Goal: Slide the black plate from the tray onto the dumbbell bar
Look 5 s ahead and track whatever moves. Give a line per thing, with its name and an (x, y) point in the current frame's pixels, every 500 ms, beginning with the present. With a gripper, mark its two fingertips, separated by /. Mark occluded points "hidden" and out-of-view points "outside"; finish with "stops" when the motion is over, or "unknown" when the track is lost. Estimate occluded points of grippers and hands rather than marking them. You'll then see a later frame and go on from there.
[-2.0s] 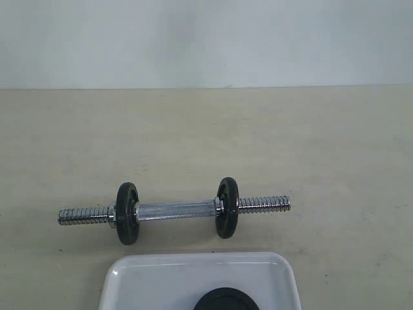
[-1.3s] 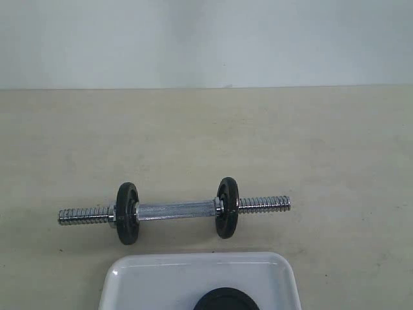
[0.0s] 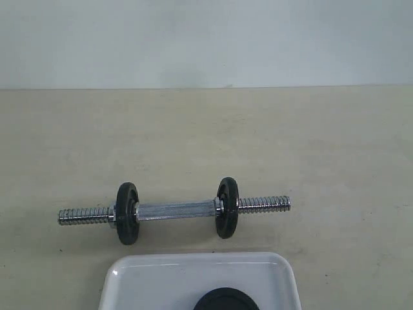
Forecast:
robot's left gripper: outside outside outside outside (7, 63)/(9, 68) outside outside outside (46, 39)/(48, 40) (81, 121)/(82, 123) (177, 149)/(178, 151)

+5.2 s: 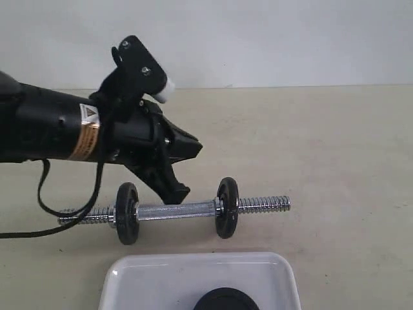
robot's left gripper: (196, 147)/(198, 150) (192, 186)/(209, 210) (196, 179)/(215, 223) (188, 199)/(204, 242) (204, 179)/(218, 222) (204, 204)/(215, 247) (205, 205)/(217, 248) (204, 208)/(212, 236) (203, 208)/(211, 234) (204, 204)/(208, 219) (203, 191)/(207, 205)

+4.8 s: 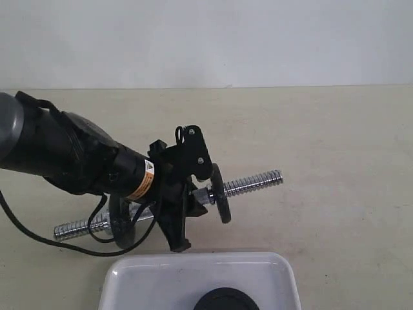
chrome dumbbell bar with black plates: (170, 205) (172, 204) (173, 208) (173, 214) (173, 214) (173, 213) (173, 212) (173, 214) (173, 215) (168, 219) (170, 207)
robot's left gripper: (202, 196)/(206, 210) (203, 191)/(207, 206) (205, 209)/(209, 223) (205, 209)/(209, 223) (205, 208)/(210, 224) (204, 203)/(213, 226) (204, 209)/(211, 228) (204, 212)/(209, 226) (206, 213)/(212, 227) (205, 209)/(211, 223) (203, 198)/(209, 213)

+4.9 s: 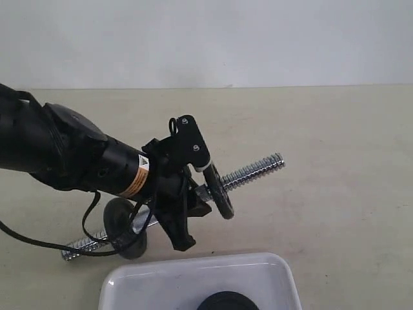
chrome dumbbell bar with black plates: (173, 209) (158, 199) (132, 200) (133, 203) (132, 207) (132, 204) stops
robot's left gripper: (205, 196)/(211, 210) (187, 182)/(192, 197) (163, 180)/(168, 196) (165, 187)/(169, 203) (163, 192)/(167, 208) (161, 189)/(166, 205) (160, 188)/(165, 204) stops
robot's right gripper: outside outside outside outside (375, 227)/(375, 226) (365, 234)/(365, 234) (384, 194)/(384, 194) outside (344, 20)/(344, 20) (260, 161)/(260, 161) (247, 254)/(247, 254)

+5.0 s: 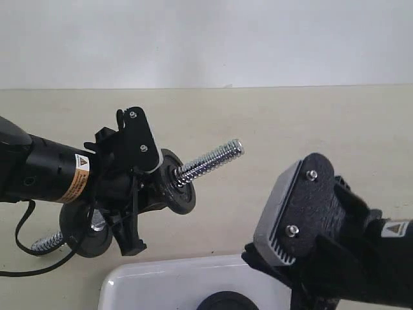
chrome dumbbell bar with black plates: (131, 202) (131, 202) (131, 202) (131, 202) (117, 211) (111, 215) stops
robot's left gripper: (159, 186)/(164, 202) (159, 186)/(164, 202) (159, 186)/(164, 201) (158, 186)/(163, 201) (143, 195)/(149, 210) stops
robot's right gripper: (247, 254)/(247, 254) (234, 303)/(261, 269) outside/(254, 280) outside outside/(215, 284) outside/(217, 301) outside/(225, 302) outside/(227, 285) outside/(227, 286) outside/(243, 301) outside/(268, 299)

